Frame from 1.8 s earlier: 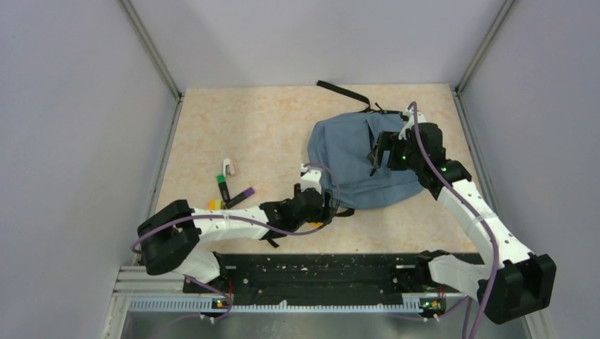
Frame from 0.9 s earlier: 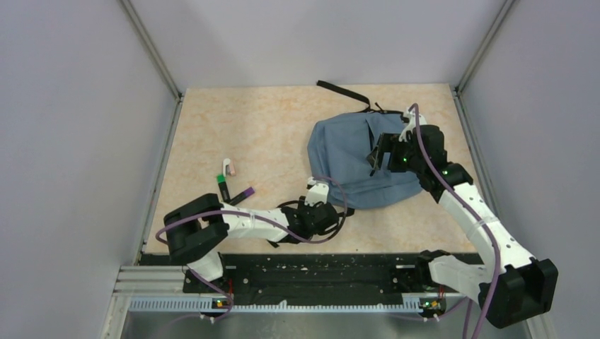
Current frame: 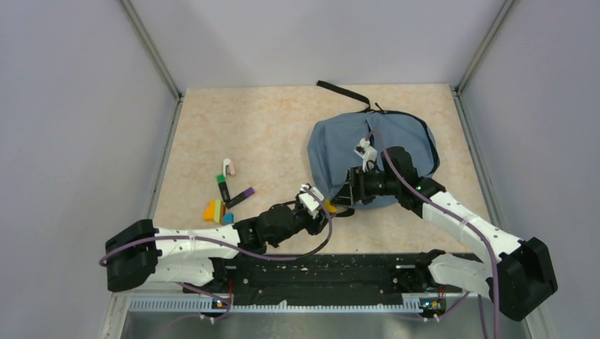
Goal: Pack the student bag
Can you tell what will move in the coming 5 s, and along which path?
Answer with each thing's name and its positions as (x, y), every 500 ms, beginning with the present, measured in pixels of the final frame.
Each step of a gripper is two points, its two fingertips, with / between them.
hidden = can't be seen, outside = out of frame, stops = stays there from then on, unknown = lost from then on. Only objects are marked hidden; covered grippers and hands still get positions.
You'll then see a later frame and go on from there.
small yellow-orange item: (330, 206) (333, 207) (334, 207) (357, 165) hidden hidden hidden hidden hidden hidden (381, 147)
robot's left gripper: (326, 202)/(335, 213) (331, 203)/(339, 213) (330, 202)/(339, 213) (332, 180)/(350, 197) (330, 151)/(350, 156) (341, 143)/(361, 147) (333, 142)/(353, 145) (343, 131)/(364, 135) (351, 127)/(375, 132) (354, 128)/(365, 131) (355, 134)/(355, 134)
robot's right gripper: (331, 201)/(341, 198) (329, 202)/(336, 199) (331, 201)/(334, 200) (357, 156)/(362, 156) (374, 141)/(380, 141) (376, 142)/(381, 141) (364, 143)/(369, 142) (381, 139)/(387, 139) stops

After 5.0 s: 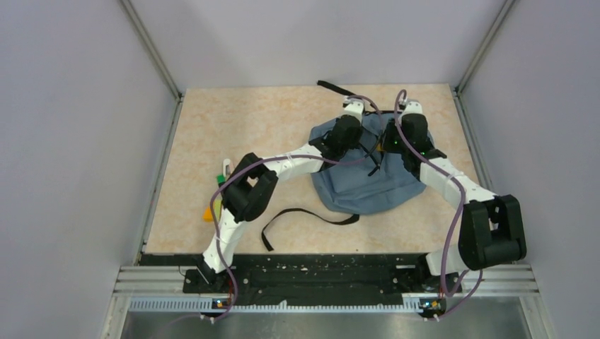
pink and white mini stapler: (229, 168) (229, 168) hidden hidden (229, 168) hidden (229, 168) (229, 168) (238, 168) (278, 159) (310, 153)
robot's left gripper: (356, 134)/(356, 134) (361, 136)/(361, 136) (361, 137)/(361, 137) (349, 132)/(365, 140) (287, 163)/(310, 167) (224, 182)/(247, 175) (218, 165)/(236, 160) (221, 163)/(236, 158) (228, 165)/(237, 163) (262, 149)/(269, 146) (307, 142)/(312, 139)
robot's right gripper: (381, 138)/(386, 138) (363, 143)/(367, 143) (358, 146)/(373, 146) (368, 140)/(390, 139) (374, 143)/(397, 142) (374, 144)/(396, 143) (374, 144)/(396, 143) (374, 144)/(396, 143) (374, 144)/(396, 143) (350, 156)/(369, 152) (309, 176)/(328, 166)

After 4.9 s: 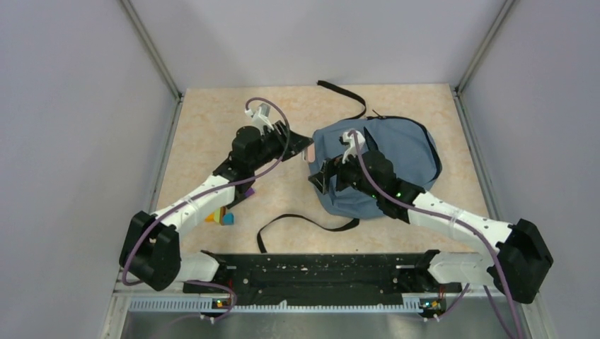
pink and white mini stapler: (309, 153) (312, 153) (312, 152) (349, 147) hidden (379, 148) (380, 148) (381, 148) hidden hidden hidden
robot's left gripper: (306, 142)/(311, 139) (309, 144)/(314, 141) (306, 145)/(314, 140) (286, 138)/(305, 136) (332, 152)/(353, 154) (344, 139)/(366, 142) (348, 141)/(371, 144) (349, 138)/(371, 143) (357, 143)/(357, 143) stops
robot's right gripper: (310, 176)/(329, 166) (305, 158)/(323, 151) (308, 155)/(313, 153) (344, 151)/(350, 150) (373, 163)/(378, 163) (379, 160)/(384, 159) (381, 159)/(387, 158) (381, 157)/(386, 157) (378, 158)/(383, 157) (363, 159)/(368, 158) (360, 157)/(376, 154)

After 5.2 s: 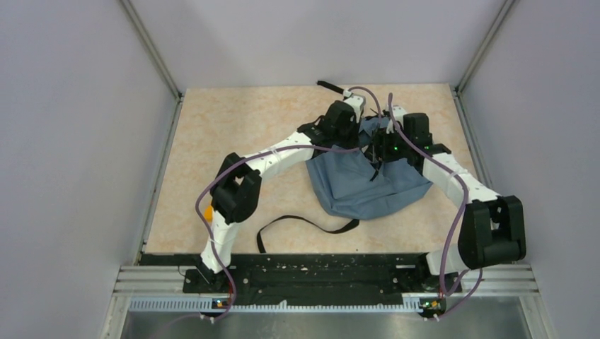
black highlighter with green cap: hidden hidden hidden hidden hidden hidden (225, 187) (231, 185) (233, 183) (281, 166) (349, 170)
robot's left gripper: (357, 141)/(357, 141) (358, 141)/(358, 141) (357, 141)/(357, 141) (330, 136)/(352, 144) (257, 170)/(282, 170) (214, 186)/(238, 177) (217, 194)/(238, 184) (226, 187)/(235, 183) (228, 187)/(235, 184) (280, 167)/(287, 169) (328, 178)/(333, 184)
robot's right gripper: (364, 155)/(378, 152) (363, 156)/(370, 154) (356, 157)/(364, 155) (370, 148)/(392, 145) (373, 149)/(396, 147) (374, 149)/(396, 147) (376, 148)/(395, 147) (377, 150)/(395, 148) (378, 149)/(395, 148) (357, 157)/(374, 154) (340, 168)/(353, 164)

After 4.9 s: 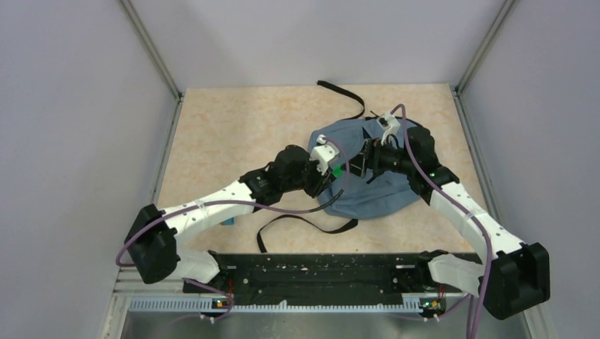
black highlighter with green cap: (348, 169) (357, 170) (357, 170) (376, 148) (384, 146) (382, 146) (376, 147) (369, 144) (371, 145) (374, 160) (372, 164)
robot's left gripper: (326, 178)/(331, 183) (336, 178)/(340, 184) (335, 176)/(340, 182) (324, 164)/(344, 180) (309, 167)/(328, 174) (310, 166)/(328, 172) (310, 167)/(328, 173) (312, 168)/(329, 174) (314, 167)/(332, 174) stops
robot's right gripper: (341, 166)/(354, 162) (337, 171)/(344, 168) (340, 164)/(342, 164) (381, 135)/(384, 135) (391, 135)/(393, 135) (388, 132)/(390, 132) (380, 136)/(382, 135) (369, 134)/(372, 134) (370, 137)/(377, 138) (370, 153)/(378, 154) (358, 159)/(361, 159)

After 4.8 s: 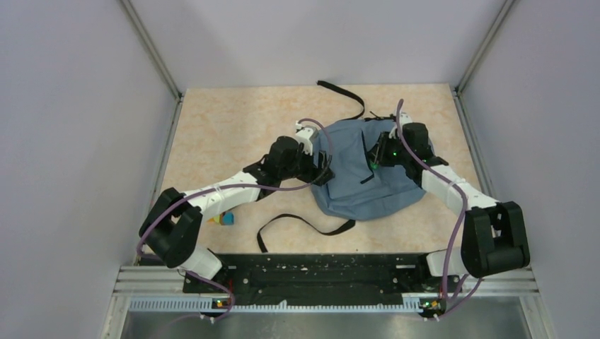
robot's left gripper: (317, 169)/(334, 175) (319, 171)/(336, 177) (320, 170)/(337, 177) (320, 168)/(337, 175) (320, 168)/(337, 175) (321, 169)/(337, 176) (299, 164)/(320, 170) (238, 188)/(263, 188) (234, 200)/(258, 198) (238, 195)/(255, 194) (243, 191)/(258, 189)
robot's right gripper: (365, 155)/(370, 155) (355, 159)/(362, 159) (369, 159)/(382, 160) (368, 166)/(373, 167) (357, 161)/(359, 161) (353, 160)/(359, 158) (367, 158)/(385, 157) (370, 153)/(389, 153) stops

